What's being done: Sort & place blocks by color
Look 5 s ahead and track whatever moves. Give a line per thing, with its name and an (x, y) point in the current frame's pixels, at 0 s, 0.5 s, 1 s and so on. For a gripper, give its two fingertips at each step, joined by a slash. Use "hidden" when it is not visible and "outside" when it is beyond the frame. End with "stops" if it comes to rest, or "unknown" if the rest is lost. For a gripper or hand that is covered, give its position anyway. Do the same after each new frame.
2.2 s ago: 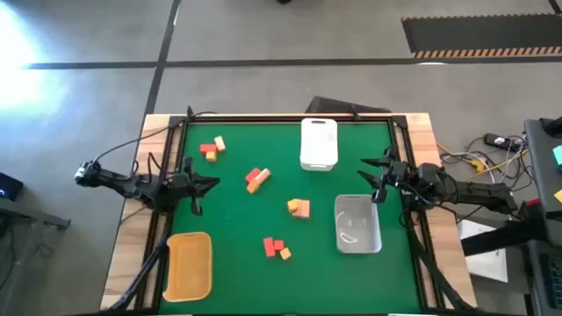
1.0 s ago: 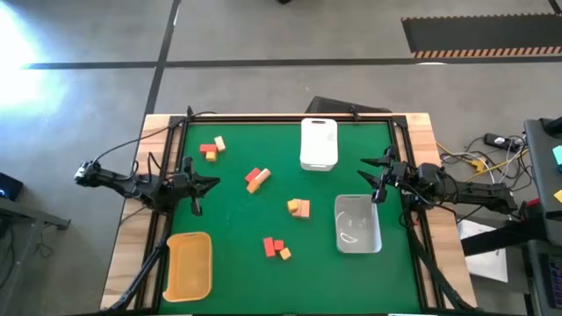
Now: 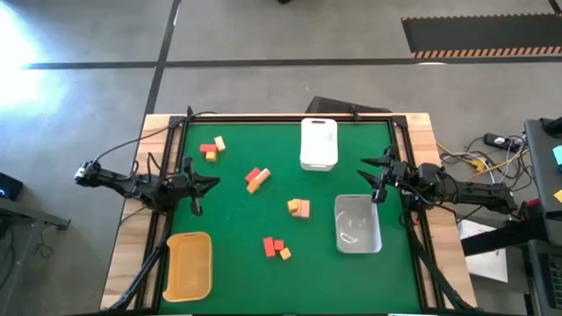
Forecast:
pink cylinder block: (263, 176) (263, 176) (263, 176) (263, 176) (263, 176) (263, 176) (263, 176) (263, 176) (263, 176) (263, 176) (273, 170)
robot's left gripper: (222, 182)/(222, 182) (214, 172)/(214, 172) (218, 165)/(218, 165) (237, 165)/(237, 166) (265, 172)/(265, 172) (269, 173)/(269, 173) (266, 175)/(266, 175) (254, 189)/(254, 190) (248, 180)/(256, 188) stops
robot's right gripper: (356, 171)/(359, 162) (357, 170)/(358, 163) (363, 164)/(364, 156) (371, 158)/(373, 150) (371, 158)/(373, 150) (372, 158)/(373, 149) (376, 155)/(378, 146) (375, 155)/(378, 146) stops

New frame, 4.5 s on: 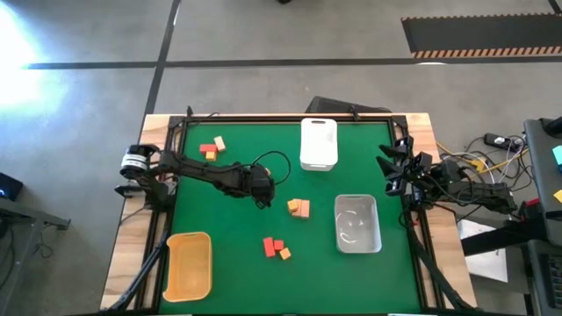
pink cylinder block: (263, 176) (274, 169) (285, 163) (295, 157) stops
robot's left gripper: (251, 178)/(260, 188) (251, 178)/(259, 187) (253, 180)/(257, 184) (257, 178)/(259, 181) (252, 182)/(251, 191) (261, 175)/(257, 187) (263, 181)/(259, 189) (263, 175)/(263, 175) (260, 169)/(260, 173) (240, 171)/(251, 173) (248, 173)/(260, 173)

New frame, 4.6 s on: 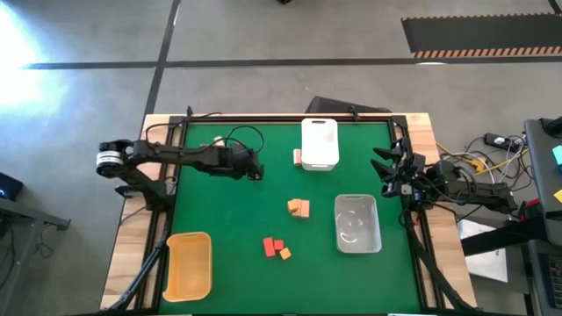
yellow rectangular block: hidden hidden hidden hidden (292, 140) (307, 130) (320, 138) (326, 145) (326, 151) stops
robot's left gripper: (243, 171)/(255, 172) (249, 174)/(261, 173) (249, 175)/(258, 175) (254, 173)/(260, 173) (289, 140)/(295, 144) (307, 128)/(312, 133) (328, 139)/(332, 145) (322, 140)/(327, 144) (317, 138)/(326, 148) (275, 145)/(282, 157) (234, 139)/(243, 147)
robot's right gripper: (367, 160)/(369, 151) (367, 160)/(370, 150) (368, 158)/(371, 148) (368, 159)/(370, 149) (371, 161)/(373, 151) (376, 166)/(377, 155) stops

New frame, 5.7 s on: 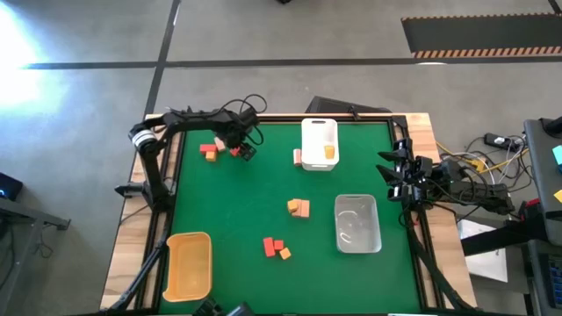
red rectangular block: (237, 148) (238, 149) (238, 158) (235, 204) (223, 253) hidden hidden hidden (193, 253) stops
robot's left gripper: (233, 144)/(242, 152) (236, 146)/(241, 151) (242, 147)/(246, 151) (250, 185)/(253, 191) (219, 253)/(219, 261) (194, 257)/(194, 265) (193, 248)/(193, 261) (231, 227)/(231, 240) (260, 196)/(260, 200) (253, 167)/(253, 168) (251, 166)/(252, 167)
robot's right gripper: (373, 165)/(374, 155) (373, 165)/(374, 155) (373, 165)/(374, 155) (373, 165)/(374, 155) (373, 165)/(374, 155) (373, 165)/(374, 155) (373, 165)/(374, 155) (368, 164)/(369, 154) (347, 163)/(348, 154) (314, 162)/(316, 153) (292, 179)/(293, 172)

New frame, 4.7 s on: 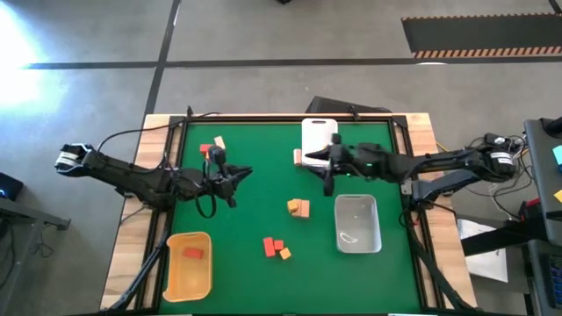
robot's right gripper: (302, 165)/(304, 156) (293, 188)/(294, 182) (294, 200)/(294, 192) (292, 213)/(291, 198) (290, 212)/(289, 201) (288, 209)/(287, 203) (290, 171)/(290, 164) (317, 124)/(321, 120) (309, 131)/(314, 126) (308, 127)/(313, 122) (297, 155)/(300, 149)

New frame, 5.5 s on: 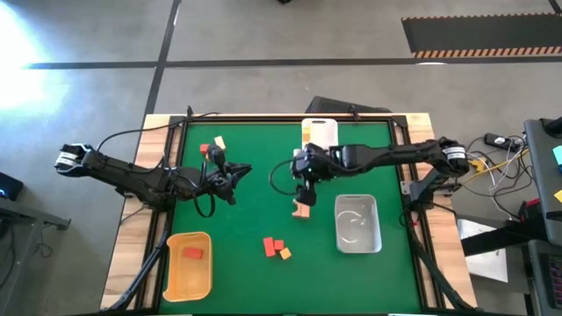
pink arch block: (298, 208) (298, 208) (298, 208) (298, 208) (298, 208) (297, 205) hidden hidden hidden hidden (355, 217)
robot's right gripper: (292, 187)/(294, 170) (294, 206)/(295, 187) (296, 213)/(297, 194) (294, 216)/(295, 197) (294, 218)/(295, 200) (292, 215)/(293, 201) (307, 206)/(316, 194) (333, 217)/(348, 212) (345, 220)/(361, 216) (341, 219)/(358, 212) (303, 199)/(312, 182)

